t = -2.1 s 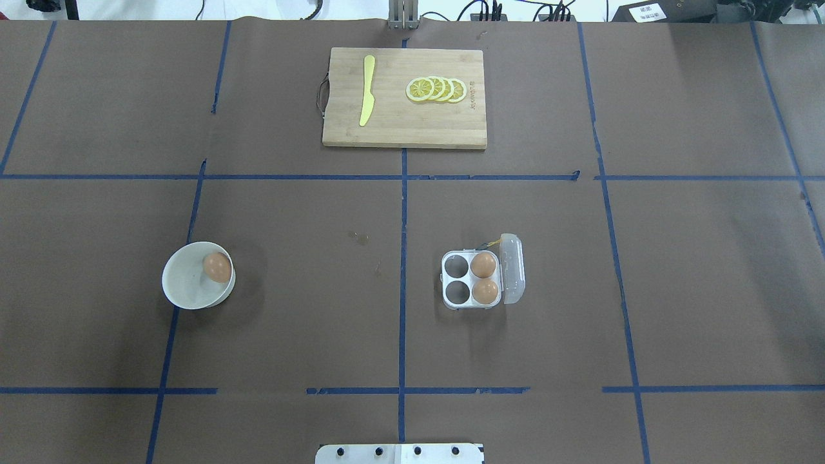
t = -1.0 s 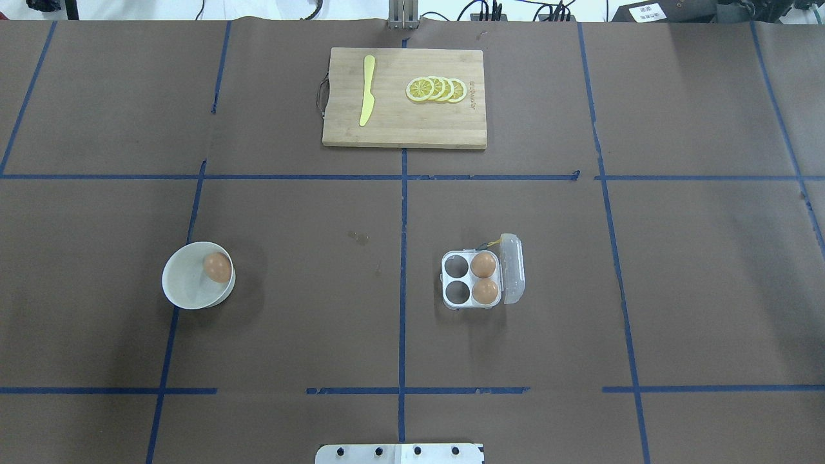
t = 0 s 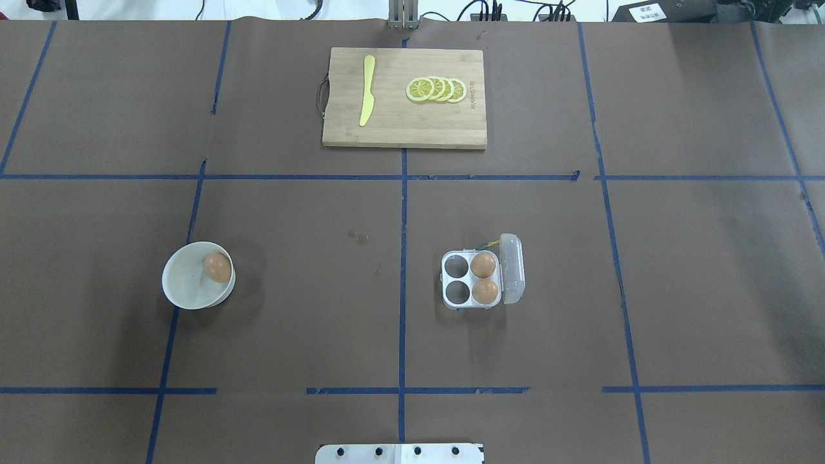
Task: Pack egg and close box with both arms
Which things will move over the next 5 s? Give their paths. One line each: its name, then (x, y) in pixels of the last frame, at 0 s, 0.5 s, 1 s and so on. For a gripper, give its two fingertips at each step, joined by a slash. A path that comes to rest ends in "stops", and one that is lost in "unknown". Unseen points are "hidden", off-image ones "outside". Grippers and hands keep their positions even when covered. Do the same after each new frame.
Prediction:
robot's left gripper: outside outside outside outside/(41, 174) (108, 216)/(150, 217) (161, 239)/(193, 229) (180, 251)/(206, 241) (192, 262)/(217, 252) (200, 261)/(226, 251) (199, 263)/(226, 253) (203, 272)/(231, 262)

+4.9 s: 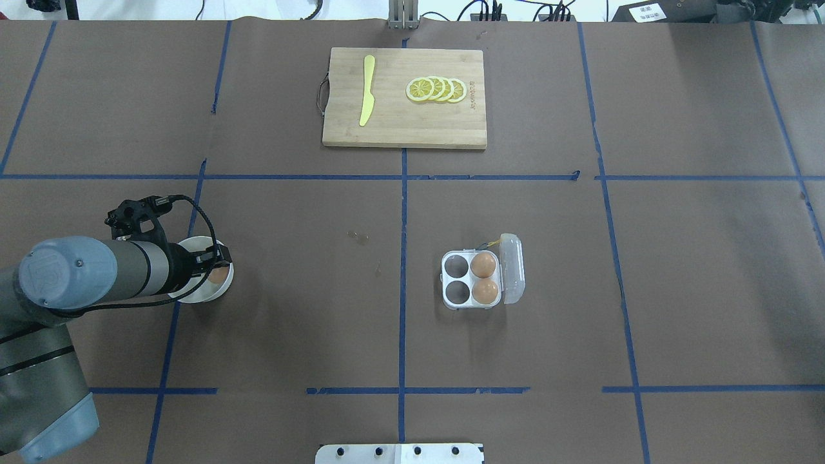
brown egg: (217, 269) (215, 271) (215, 271) (215, 271) (215, 269) (215, 262) (219, 245) (249, 220) (329, 206) (393, 211) (441, 225)
robot's left gripper: (202, 269)/(230, 260) (203, 274)/(230, 265) (202, 273)/(228, 265) (201, 274)/(228, 266) (202, 274)/(227, 266) (202, 270)/(225, 262) (192, 265)/(215, 257) (242, 224)/(265, 216) (327, 205)/(350, 203) (394, 214)/(415, 220) (435, 221)/(455, 237)

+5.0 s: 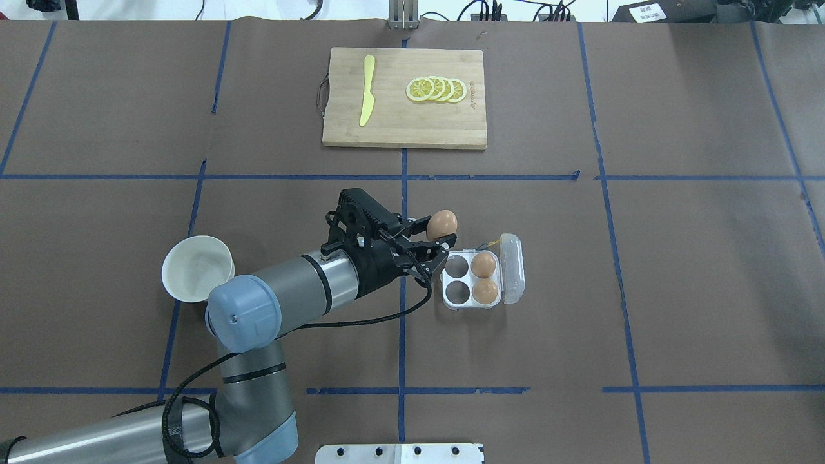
brown egg: (442, 226) (448, 249) (446, 263) (456, 268) (460, 271) (464, 274) (464, 276) (465, 280) (465, 283) (459, 291) (459, 291)
robot's left gripper: (436, 221)/(456, 237) (444, 240)/(462, 259) (442, 255)/(459, 274) (451, 261)/(468, 280) (458, 266)/(475, 285) (460, 267)/(477, 286) (460, 269)/(477, 288) (461, 272)/(478, 291) (461, 274)/(479, 294) (459, 273)/(481, 298) (460, 265)/(486, 295)

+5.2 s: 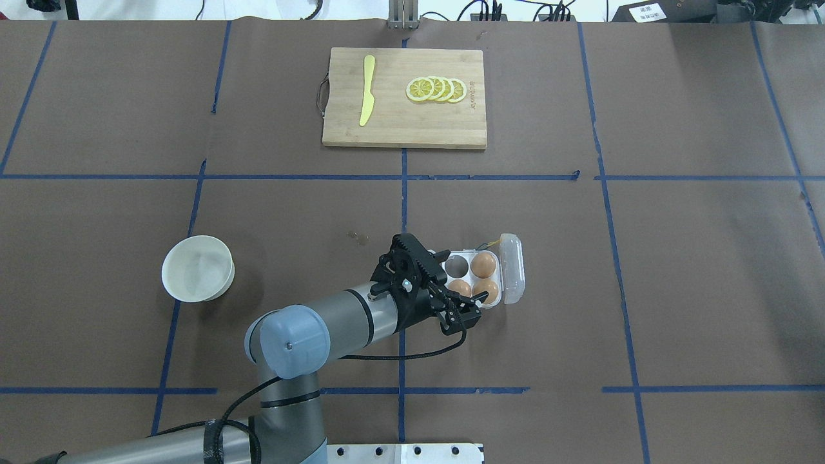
robot's left gripper: (455, 256)/(487, 291) (408, 227)/(449, 259) (274, 157)/(320, 183) (68, 85)/(116, 119) outside outside outside outside stops
robot's right gripper: outside outside outside outside outside (769, 167)/(821, 170) (653, 225)/(703, 227) (561, 257)/(610, 261) (448, 262)/(498, 270) (462, 229)/(515, 239) (541, 192)/(600, 190)

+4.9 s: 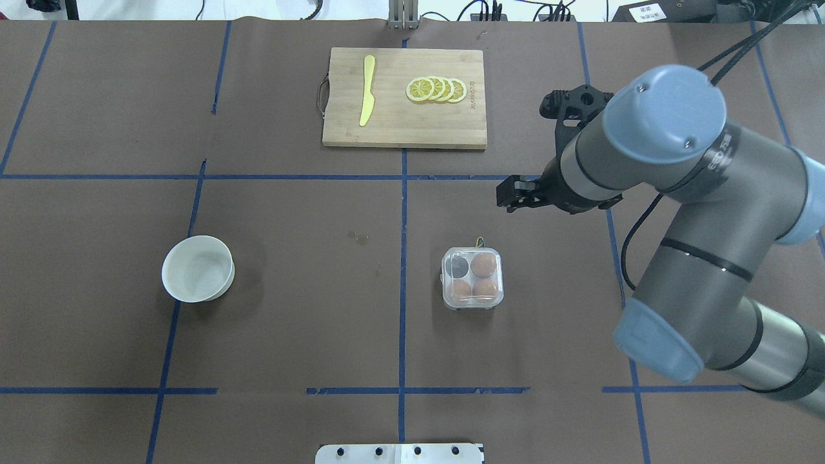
robot's right gripper: (515, 205)/(572, 207) (667, 148)/(724, 136) outside outside outside outside outside stops

